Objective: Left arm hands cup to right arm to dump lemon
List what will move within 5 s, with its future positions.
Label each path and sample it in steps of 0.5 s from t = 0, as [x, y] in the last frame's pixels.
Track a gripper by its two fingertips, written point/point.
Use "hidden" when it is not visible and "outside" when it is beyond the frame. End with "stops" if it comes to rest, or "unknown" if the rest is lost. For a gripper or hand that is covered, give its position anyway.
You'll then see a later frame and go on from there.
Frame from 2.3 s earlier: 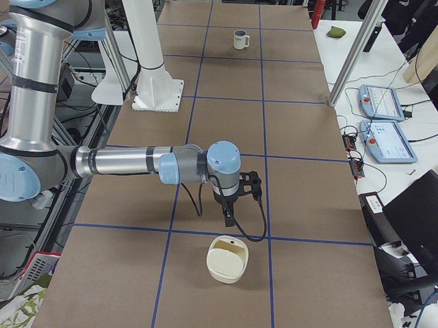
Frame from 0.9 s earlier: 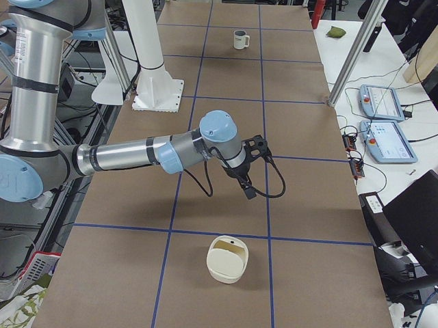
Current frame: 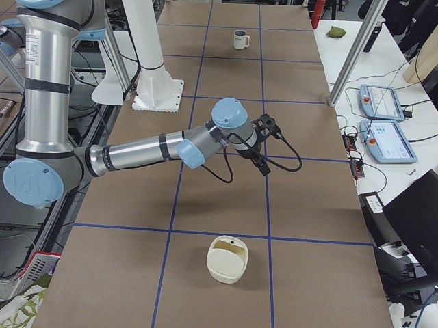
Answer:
white mug: [240, 40] [240, 40] [240, 40] [240, 40] [240, 40] [240, 40] [243, 40] [248, 39] [253, 37] [261, 39] [272, 46]
robot's left gripper: outside outside/[242, 3] [243, 15]/[242, 19] [243, 26]/[242, 31] [242, 31]/[242, 36] [242, 34]/[241, 37] [241, 36]/[241, 36] [240, 33]/[240, 33] [249, 30]/[248, 30] [260, 31]/[260, 31] [270, 39]/[270, 39]
robot's right gripper: [252, 153]/[265, 171] [251, 142]/[264, 159] [252, 139]/[265, 155] [252, 139]/[265, 155] [253, 139]/[266, 156] [253, 140]/[266, 156] [254, 140]/[266, 156] [256, 136]/[269, 152] [264, 124]/[280, 137] [275, 106]/[291, 113] [268, 81]/[282, 86]

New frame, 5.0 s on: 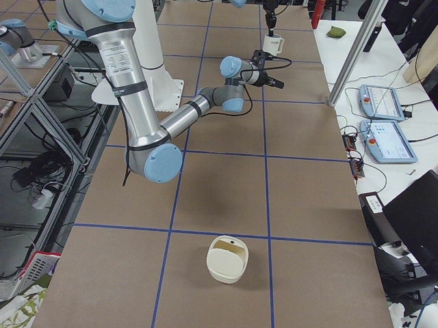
white mug: [272, 46] [272, 51] [272, 56] [268, 59] [265, 61] [262, 62] [260, 63] [259, 63] [260, 64] [263, 65] [268, 69]
robot's left gripper: [269, 38]/[270, 39] [272, 44]/[272, 44] [268, 48]/[269, 48] [264, 51]/[264, 52] [261, 54]/[261, 54] [259, 55]/[259, 55] [257, 55]/[257, 55] [257, 55]/[257, 55] [256, 54]/[258, 55] [257, 46]/[260, 49] [257, 36]/[259, 39]
robot's right gripper: [269, 82]/[283, 86] [260, 66]/[274, 71] [256, 63]/[268, 67] [255, 62]/[267, 67] [255, 62]/[267, 67] [254, 62]/[267, 67] [254, 62]/[266, 67] [254, 62]/[265, 67] [254, 63]/[265, 67] [255, 63]/[266, 68] [265, 69]/[276, 74]

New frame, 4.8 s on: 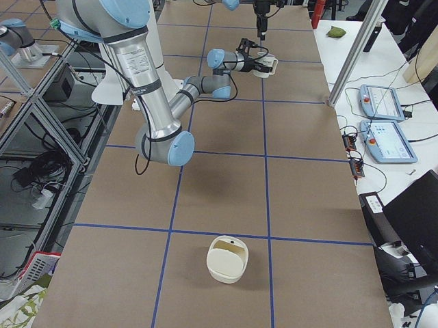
white mug: [265, 66] [274, 76] [278, 94] [279, 116] [263, 150] [247, 178] [233, 197] [225, 205] [224, 210] [229, 212] [233, 214]
yellow lemon: hidden hidden hidden hidden hidden [246, 177] [232, 196] [223, 206] hidden hidden hidden
robot's left gripper: [258, 40]/[261, 43] [254, 29]/[254, 33] [253, 20]/[251, 25] [254, 13]/[250, 18] [254, 10]/[251, 16] [252, 6]/[250, 12] stops
robot's right gripper: [261, 65]/[272, 70] [270, 75]/[280, 83] [274, 91]/[281, 103] [276, 110]/[282, 125] [262, 140]/[267, 158] [246, 175]/[250, 196] [236, 186]/[237, 209] [226, 194]/[225, 216] [230, 195]/[227, 211] [239, 205]/[234, 215] [241, 210]/[236, 214]

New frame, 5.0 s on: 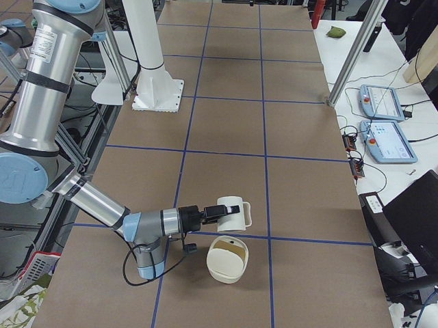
white mug: [233, 214] [234, 215] [235, 216] [235, 215] [235, 215] [233, 213] [231, 212] [232, 208] [235, 203] [242, 194] [267, 160]
yellow lemon: hidden [233, 236] [232, 240] [231, 245] [231, 251] stops
robot's right gripper: [241, 209]/[236, 214] [243, 213]/[239, 212] [244, 216]/[239, 211] [243, 217]/[238, 212] [244, 211]/[239, 211] [239, 195]/[235, 208] [233, 195]/[232, 216] [230, 202]/[234, 225] [232, 204]/[241, 222] [239, 189]/[249, 205] [265, 156]/[276, 171]

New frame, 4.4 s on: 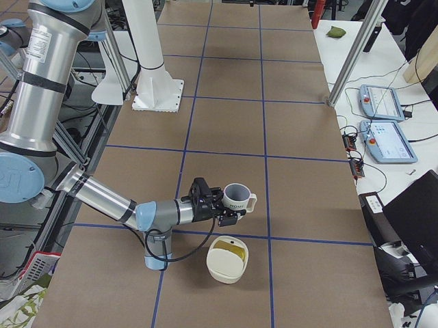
white mug: [237, 200] [263, 166] [289, 132] [295, 108] [293, 89] [285, 76] [277, 67] [271, 65] [269, 64] stops
robot's left gripper: [253, 4]/[250, 10] [254, 4]/[250, 10] [256, 5]/[253, 10] [262, 5]/[258, 10] [262, 8]/[262, 12] [259, 17]/[263, 19] [262, 28]/[268, 30] [265, 34]/[271, 36] [266, 43]/[271, 44] [264, 48]/[267, 50] [263, 51]/[265, 52]
robot's right gripper: [236, 194]/[247, 210] [259, 162]/[271, 177] [286, 128]/[299, 141] [289, 106]/[301, 116] [288, 87]/[299, 94] [280, 73]/[290, 78] [274, 66]/[282, 71] [269, 65]/[277, 69] [267, 64]/[275, 68] stops

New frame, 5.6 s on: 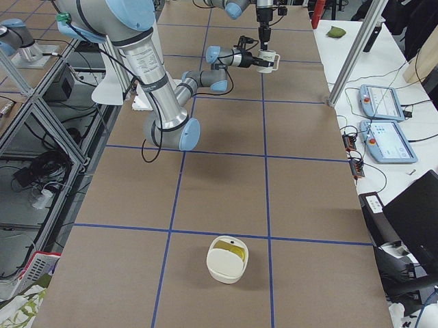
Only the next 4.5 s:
white mug: [267, 61] [267, 61] [266, 61] [266, 61] [266, 61] [267, 61] [268, 61] [269, 60] [267, 57] [264, 51]
robot's right gripper: [265, 62]/[273, 65] [264, 61]/[272, 64] [264, 61]/[272, 64] [263, 61]/[272, 64] [261, 61]/[270, 64] [255, 61]/[264, 64] [247, 58]/[255, 62] [248, 60]/[256, 67] [262, 73]/[270, 81] [278, 92]/[287, 101]

